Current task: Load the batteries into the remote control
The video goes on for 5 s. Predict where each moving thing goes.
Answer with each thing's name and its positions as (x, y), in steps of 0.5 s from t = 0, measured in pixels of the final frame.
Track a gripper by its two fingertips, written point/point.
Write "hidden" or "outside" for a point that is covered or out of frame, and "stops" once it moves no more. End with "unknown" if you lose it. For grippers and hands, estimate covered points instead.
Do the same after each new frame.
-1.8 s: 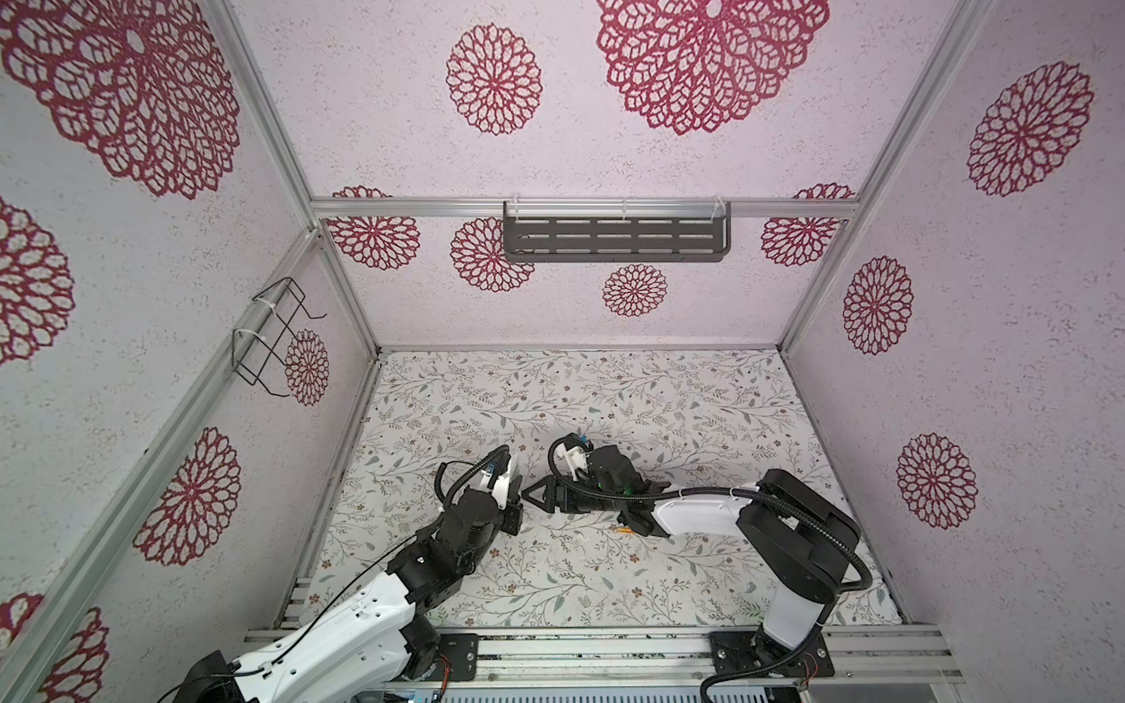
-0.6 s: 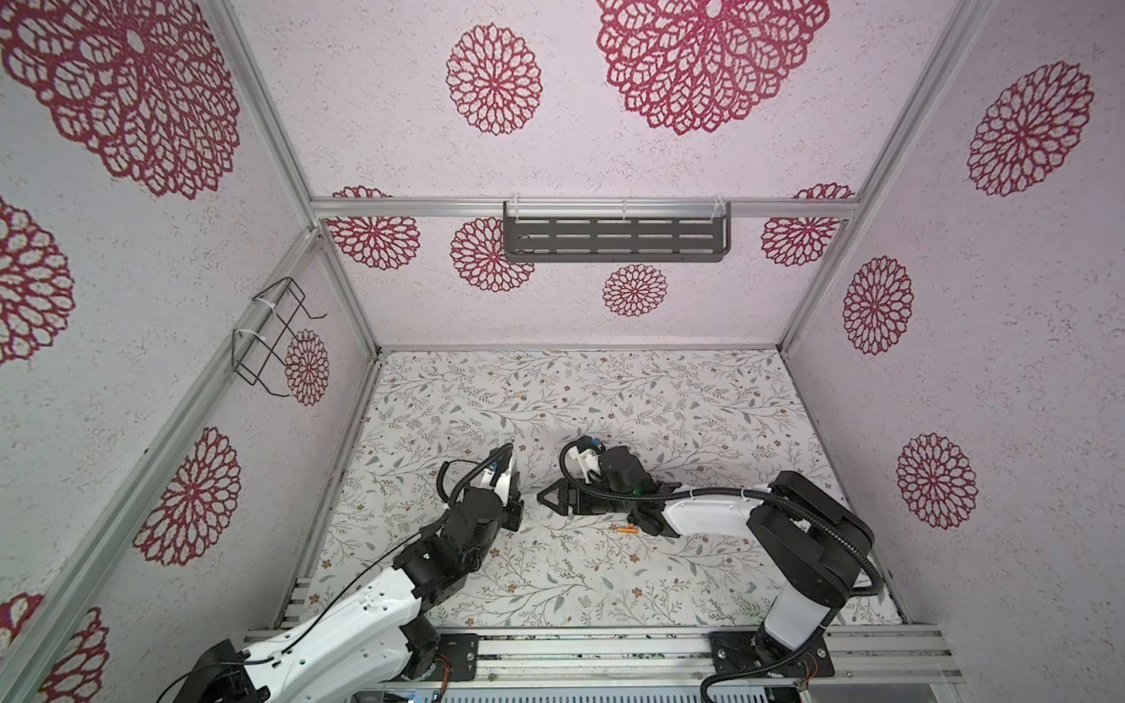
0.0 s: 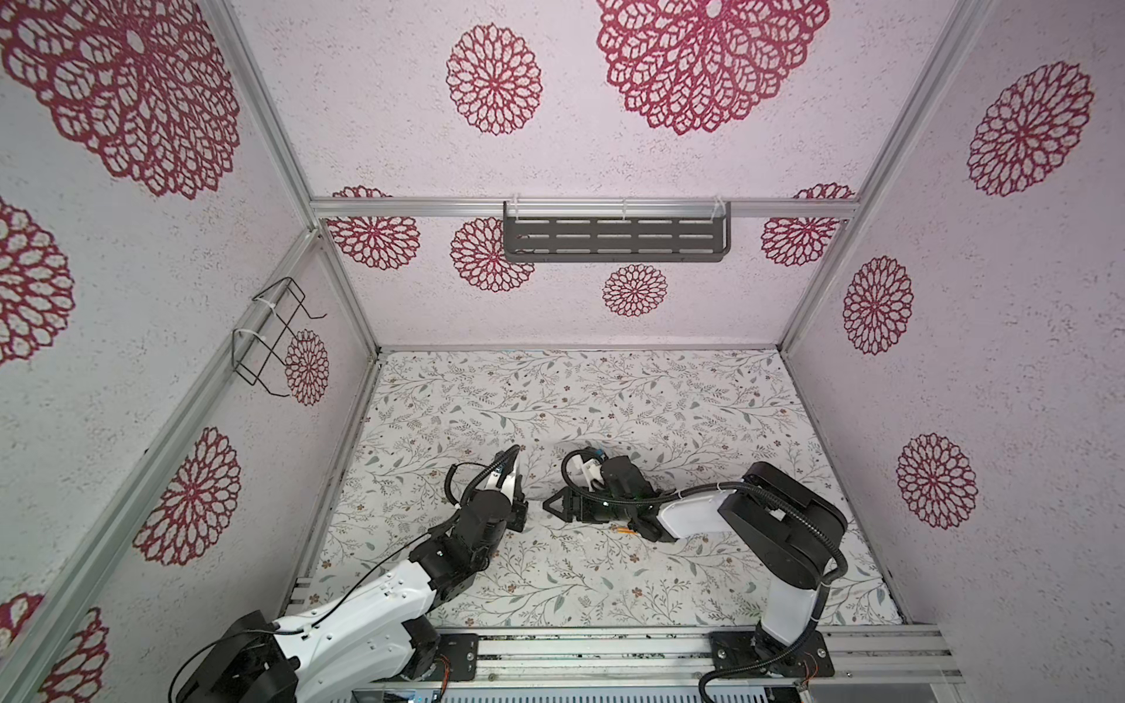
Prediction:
white remote control: (522, 504) (522, 504) (522, 504) (522, 504) (520, 503) (519, 482) (533, 482) (549, 489) stops
robot's left gripper: (512, 476)/(522, 479) (513, 479)/(522, 482) (511, 479)/(520, 482) (511, 479)/(520, 482) (510, 478)/(519, 480) (507, 452)/(518, 454) (531, 466)/(540, 471) (552, 478)/(559, 483) stops
robot's right gripper: (544, 506)/(564, 509) (545, 506)/(561, 509) (536, 502)/(547, 508) (539, 500)/(549, 508) (540, 501)/(550, 509) (546, 495)/(565, 495) (600, 493)/(625, 489) (627, 515)/(647, 511) (622, 532)/(643, 522) (619, 537)/(634, 525) (624, 539)/(633, 531)

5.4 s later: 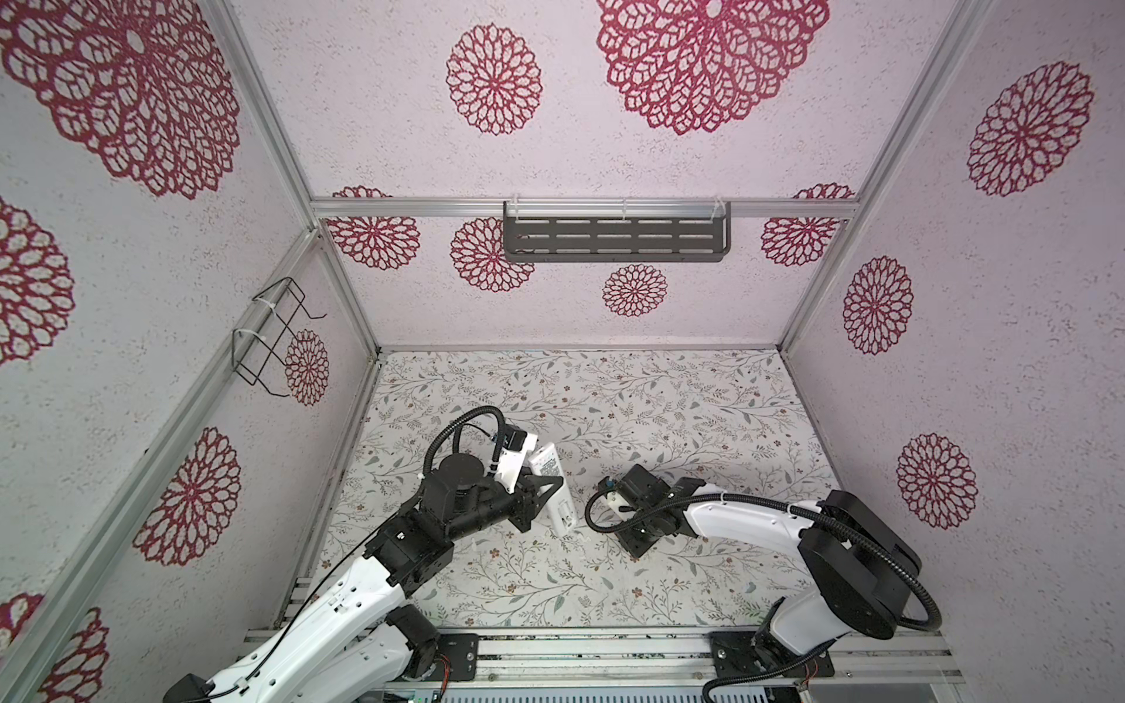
white remote control: (556, 489) (556, 489) (556, 489) (552, 497) (541, 487) (537, 482) (536, 480) (536, 478) stops
orange battery: hidden (626, 529) (626, 531) (617, 525) (589, 506) (574, 496) (570, 502) (565, 503) (562, 500) (558, 497) (554, 493)
robot's left gripper: (554, 476)/(561, 481) (555, 476)/(562, 481) (555, 477)/(562, 481) (549, 487)/(556, 490) (538, 473)/(543, 475) (531, 469)/(535, 467) stops
robot's right gripper: (622, 544)/(627, 539) (621, 552)/(628, 548) (625, 553)/(629, 550) (621, 542)/(624, 539) (596, 523)/(600, 520) (579, 511)/(583, 507) (573, 515)/(577, 511) (573, 517)/(577, 512) (571, 511)/(576, 507) (566, 507)/(571, 503) (563, 503)/(571, 496)

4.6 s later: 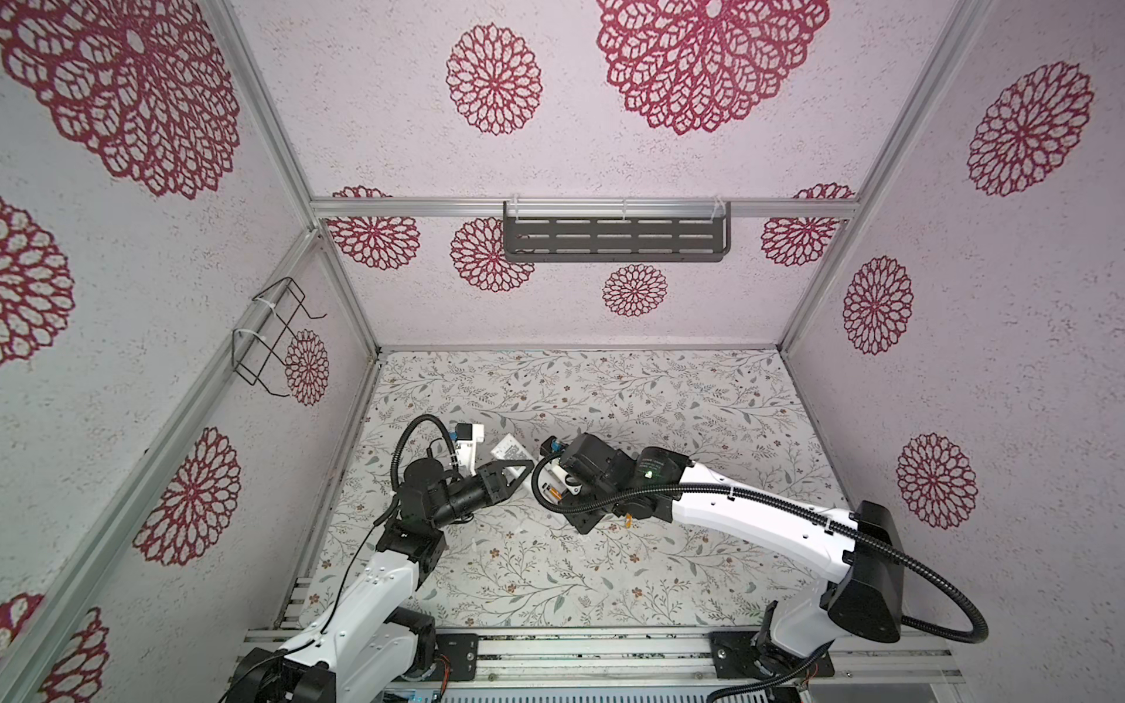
orange battery: (557, 496) (552, 492) (552, 491) (550, 489) (548, 487) (546, 486) (542, 484) stops
robot's left gripper: (530, 467)/(533, 465) (523, 463)/(527, 462) (520, 463)/(523, 461) (517, 460)/(520, 457) (518, 459)/(521, 457) (518, 461)/(521, 459) (516, 461)/(518, 458) (513, 460)/(516, 457) (512, 460)/(515, 457) (508, 461)/(511, 458) (509, 469)/(511, 466)
robot's right gripper: (565, 506)/(570, 501) (561, 504)/(569, 496) (557, 501)/(567, 492) (556, 501)/(564, 494) (557, 495)/(563, 488) (557, 495)/(562, 490) (553, 493)/(557, 489) (551, 489)/(554, 486) (547, 489)/(551, 486) (546, 485)/(549, 481) (543, 481)/(547, 476)

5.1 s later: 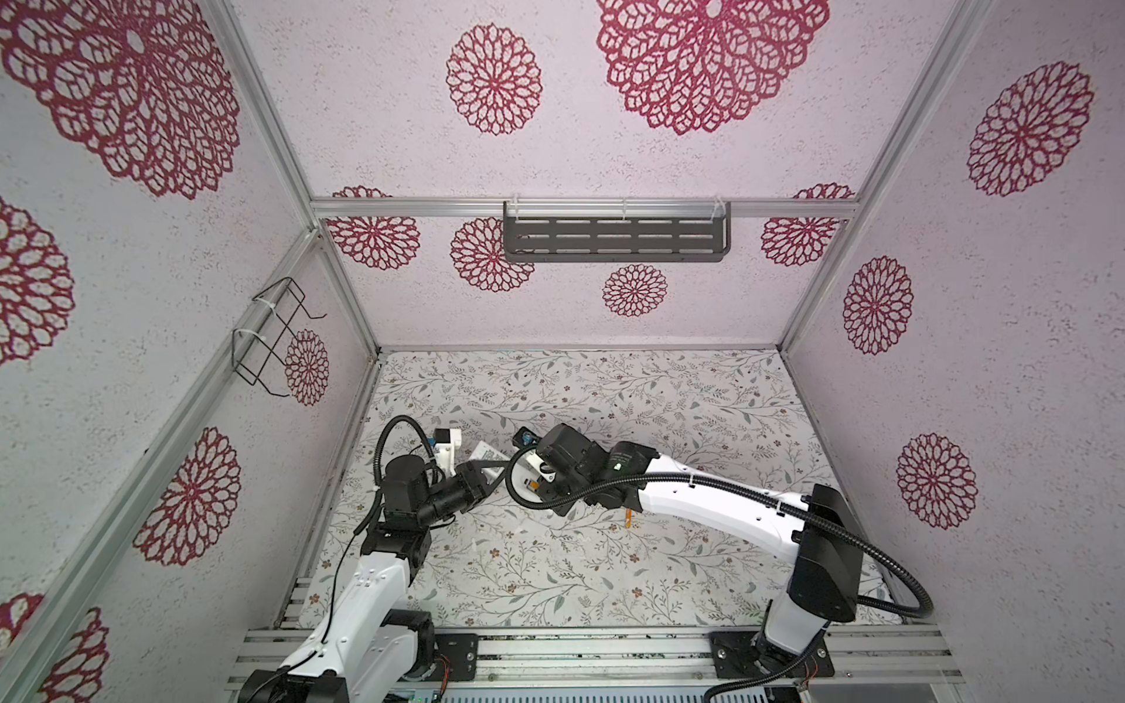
white remote control: (513, 475) (521, 479) (540, 489) (544, 491) (546, 494) (542, 497) (537, 507) (538, 518) stops
orange battery: (536, 487) (545, 493) (565, 510) (566, 510) (569, 514) (564, 516) (556, 526) (558, 537) stops
robot's left gripper: (509, 470)/(512, 466) (513, 467)/(516, 465) (537, 479)/(539, 479) (540, 480)/(542, 480) (544, 482)/(545, 483) (541, 484)/(543, 484) (528, 495)/(533, 494) (535, 510)/(540, 509) stops
robot's right gripper: (543, 483)/(548, 477) (559, 496)/(572, 481) (570, 506)/(588, 483) (571, 521)/(581, 505) (570, 515)/(575, 506) (571, 513)/(582, 498) (602, 494)/(629, 482) (607, 503)/(634, 496) (615, 512)/(631, 509) stops

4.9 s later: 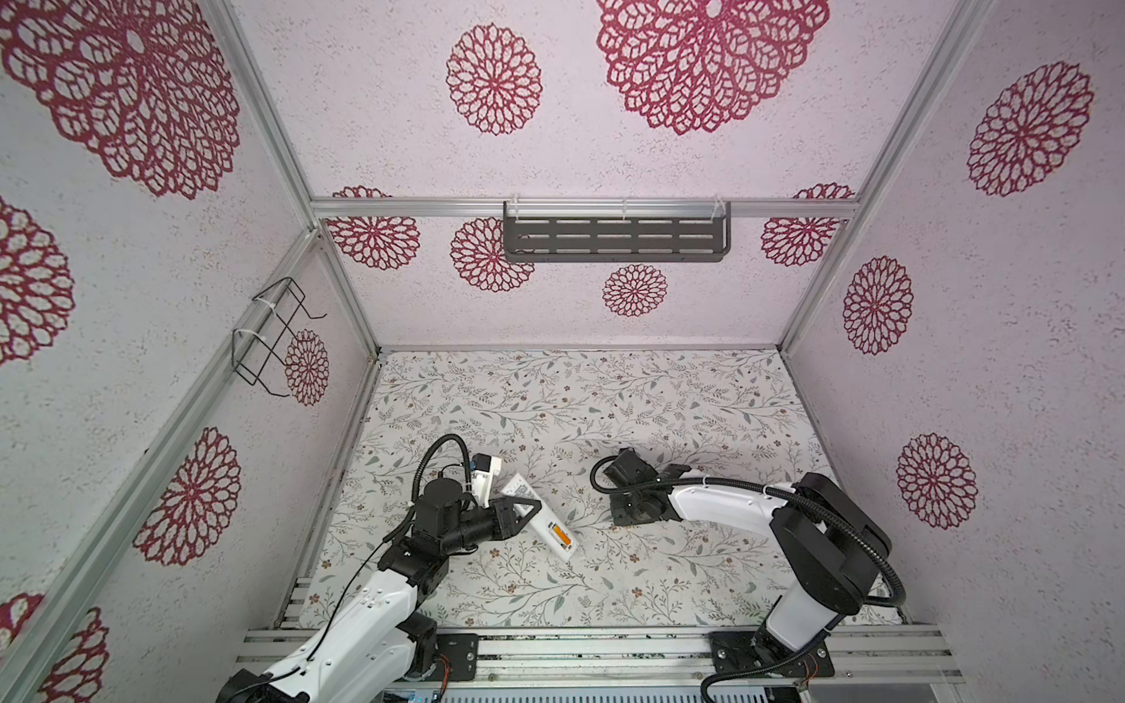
white remote control: (540, 517) (540, 517) (540, 517) (545, 512) (558, 495) stops
orange battery: (561, 536) (561, 536) (561, 536) (565, 530) (579, 514) (582, 510) (582, 509) (582, 508) (580, 508) stops
robot's left gripper: (536, 507)/(541, 506) (536, 507)/(541, 506) (536, 507)/(541, 506) (540, 503)/(544, 502) (555, 486)/(558, 485) stops
robot's right gripper: (621, 512)/(631, 511) (625, 512)/(631, 511) (623, 508)/(627, 508) (610, 490)/(613, 489) (577, 498)/(579, 495) (567, 497)/(569, 494) (577, 504)/(579, 501) (579, 512)/(583, 505) (578, 513)/(585, 501) (564, 495)/(570, 489) (566, 502)/(572, 497)

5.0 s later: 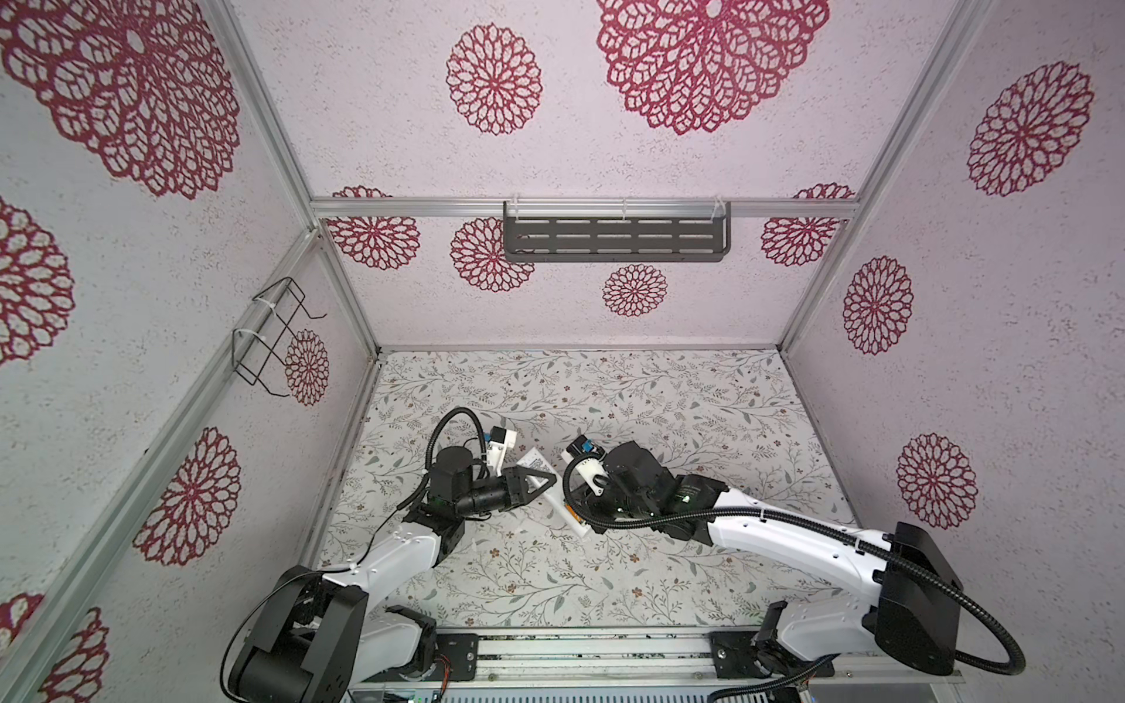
white remote control: (556, 492) (554, 492) (552, 491) (551, 490) (550, 489) (546, 487) (542, 485) (540, 484) (532, 473) (491, 488) (464, 495)
orange battery: (573, 513) hidden hidden hidden hidden hidden (561, 503) (559, 500) (553, 492) (503, 501) (474, 504)
orange battery: (577, 511) hidden hidden hidden hidden hidden hidden (561, 497) (555, 488) (506, 499) (476, 502)
robot's left gripper: (552, 481)/(555, 479) (550, 481)/(554, 479) (548, 479)/(552, 477) (547, 478)/(551, 476) (546, 477)/(549, 475) (542, 476)/(545, 473) (538, 473)/(540, 471) (535, 472)/(538, 470) (528, 462)/(531, 460) (481, 469)/(488, 467) (449, 476)/(458, 473)
robot's right gripper: (566, 502)/(571, 497) (562, 502)/(566, 498) (560, 501)/(564, 497) (558, 501)/(563, 497) (558, 501)/(561, 498) (555, 500)/(557, 497) (554, 500)/(555, 498) (560, 505)/(561, 504) (580, 508)/(584, 503) (568, 527)/(583, 510) (538, 534)/(553, 515)

